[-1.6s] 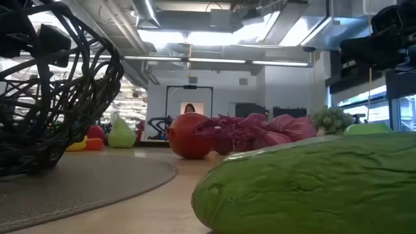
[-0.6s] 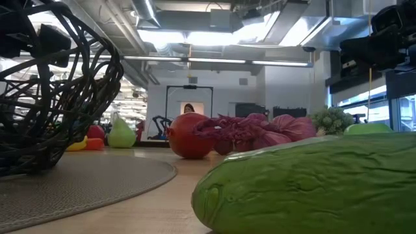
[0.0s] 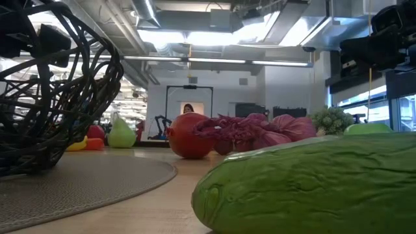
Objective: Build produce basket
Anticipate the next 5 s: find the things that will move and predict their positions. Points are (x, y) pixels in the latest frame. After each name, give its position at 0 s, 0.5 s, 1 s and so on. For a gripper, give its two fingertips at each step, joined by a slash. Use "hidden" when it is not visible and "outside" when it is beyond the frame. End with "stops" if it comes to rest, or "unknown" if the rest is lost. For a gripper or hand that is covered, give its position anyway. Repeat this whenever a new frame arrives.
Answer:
robot's left gripper: (71, 42)/(35, 29) (71, 43)/(35, 29) (72, 41)/(37, 32) (100, 21)/(90, 8) (103, 13)/(101, 0) (97, 42)/(105, 32) (102, 68)/(118, 62) (107, 81)/(121, 76) (107, 88)/(120, 87) (115, 105)/(124, 106) (116, 112)/(125, 114)
robot's right gripper: (340, 45)/(340, 45) (340, 45)/(340, 45) (340, 45)/(340, 45) (340, 45)/(340, 45) (340, 45)/(340, 45) (325, 24)/(325, 25) (304, 8)/(304, 8) stops

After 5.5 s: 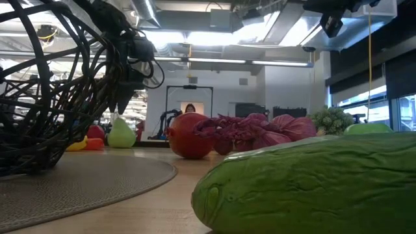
green pear: (122, 133) (122, 133) (122, 133) (122, 133) (122, 133) (122, 133) (122, 131) (122, 120) (115, 92) (105, 57) (44, 19)
robot's left gripper: (117, 112)/(124, 114) (117, 115)/(124, 117) (118, 116)/(125, 117) (119, 116)/(124, 117) (120, 116)/(123, 117) (121, 116)/(121, 116) (122, 116)/(122, 116) (121, 99)/(121, 99) (116, 68)/(116, 68) (102, 28)/(102, 28) outside
robot's right gripper: (302, 7)/(302, 7) (302, 7)/(302, 7) (302, 7)/(302, 7) (302, 7)/(302, 7) (302, 7)/(302, 7) (303, 8)/(303, 8) (300, 18)/(300, 18) (299, 18)/(299, 18) (299, 18)/(299, 18) (300, 18)/(300, 18) (296, 6)/(296, 6)

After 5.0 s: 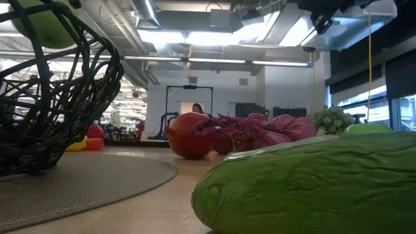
green pear: (44, 19) (8, 37) (1, 75) (2, 90) (3, 103) (2, 106) (2, 108) (3, 108) (9, 108) stops
robot's left gripper: outside outside outside outside outside outside outside outside (75, 30)/(75, 26) (100, 52)/(104, 50) (109, 61)/(113, 59)
robot's right gripper: (296, 6)/(296, 6) outside outside outside outside outside outside outside outside outside (224, 5)/(224, 5)

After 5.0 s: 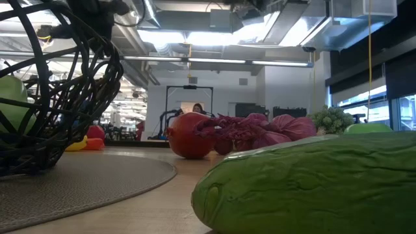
robot's left gripper: (109, 61)/(113, 59) (111, 75)/(115, 73) (111, 75)/(115, 73) (113, 72)/(116, 70) (117, 65)/(118, 62) (115, 58)/(113, 54) (114, 53)/(110, 50) (119, 48)/(115, 45) (124, 49)/(120, 46) stops
robot's right gripper: (224, 5)/(224, 5) (222, 24)/(222, 24) (223, 29)/(226, 35) (230, 27)/(237, 38) (272, 53)/(282, 57) (290, 51)/(303, 54) (303, 32)/(317, 37) (355, 56)/(370, 59) (360, 89)/(375, 90) (359, 109)/(374, 109) (353, 119)/(365, 119)

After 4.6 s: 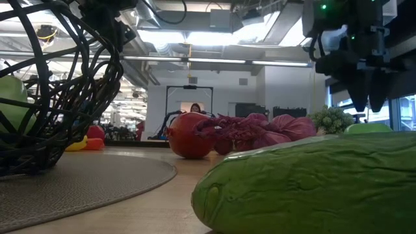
green apple: (369, 143) (369, 143) (369, 143) (369, 143) (368, 143) (368, 143) (362, 138) (335, 109) (295, 69) (286, 71) (283, 70)
robot's right gripper: (359, 112)/(374, 112) (354, 119)/(365, 119) (362, 119)/(370, 119) (361, 119)/(369, 119) (361, 122)/(370, 122) (364, 124)/(366, 124) (363, 123)/(363, 123) (335, 90)/(335, 90) (295, 50)/(295, 50) (290, 59)/(290, 59) (287, 56)/(287, 56)

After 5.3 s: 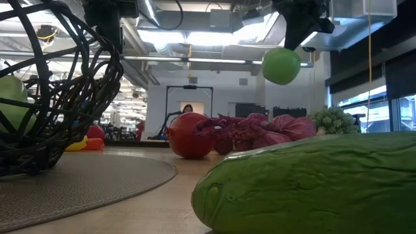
green apple: (281, 66) (281, 66) (281, 66) (281, 66) (281, 66) (281, 66) (281, 66) (281, 66) (273, 63) (253, 50) (233, 39)
robot's left gripper: (125, 53)/(123, 46) (122, 54)/(120, 47) (120, 51)/(114, 45) (117, 53)/(111, 47) (118, 53)/(101, 42) (122, 57)/(99, 45) (125, 62)/(104, 55) (128, 63)/(109, 58) (144, 56)/(136, 48) (163, 44)/(163, 32) (198, 26)/(196, 17)
robot's right gripper: (286, 53)/(286, 53) (286, 53)/(286, 53) (286, 53)/(286, 53) (286, 53)/(286, 53) (285, 53)/(285, 53) (285, 53)/(285, 53) (285, 53)/(285, 53) (285, 53)/(285, 53) (279, 50)/(279, 50) (265, 43)/(265, 43) (239, 26)/(239, 26)

